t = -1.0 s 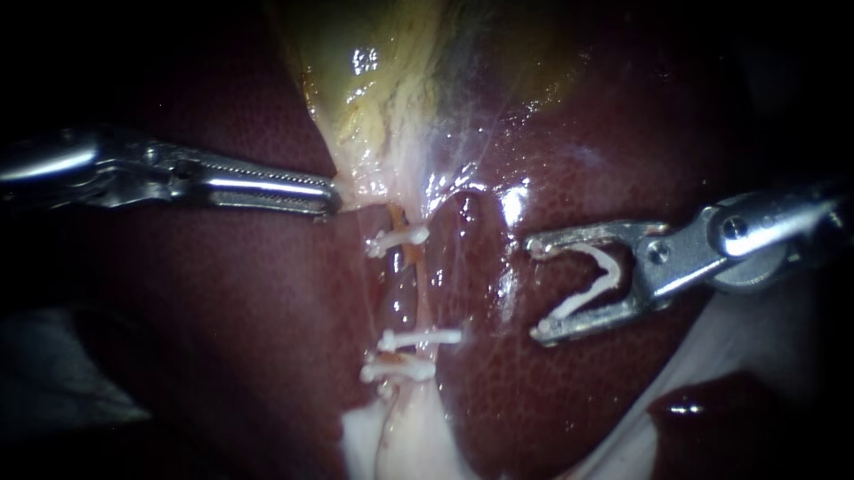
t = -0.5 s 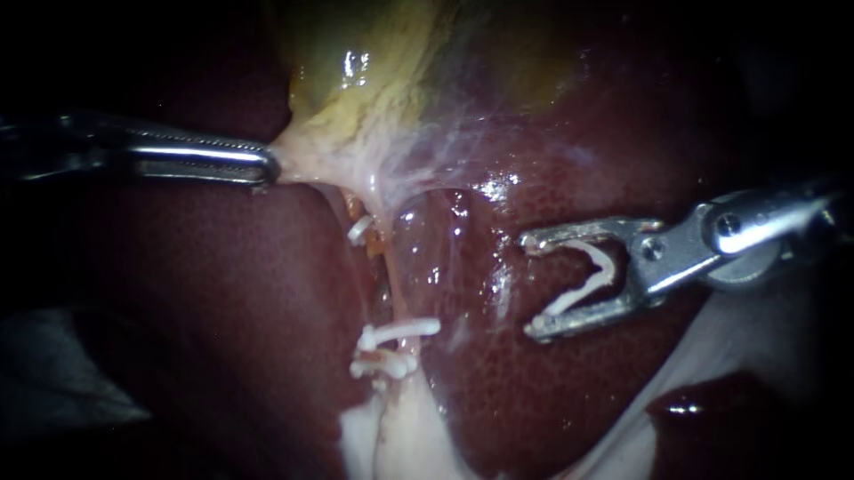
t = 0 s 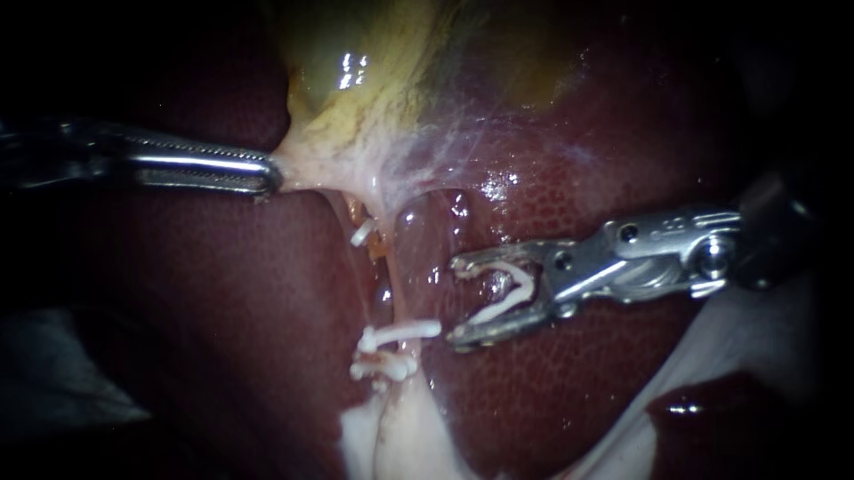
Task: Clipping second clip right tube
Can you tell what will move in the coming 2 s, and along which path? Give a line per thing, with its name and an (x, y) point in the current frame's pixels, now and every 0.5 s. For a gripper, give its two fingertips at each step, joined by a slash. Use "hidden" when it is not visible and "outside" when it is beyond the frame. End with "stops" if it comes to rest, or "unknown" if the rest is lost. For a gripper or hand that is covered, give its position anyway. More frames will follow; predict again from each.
white surgical clip: (502, 289) (434, 293) (403, 328) (400, 335) (397, 341)
white surgical clip: (402, 332) (402, 332) (399, 341) (398, 350) (398, 358)
white surgical clip: (384, 365) (384, 368) (383, 372) (381, 379) (378, 387)
right gripper: (451, 264)/(451, 340) (399, 276)/(382, 337) (360, 309)/(358, 372) (354, 328)/(353, 370) (347, 347)/(349, 367)

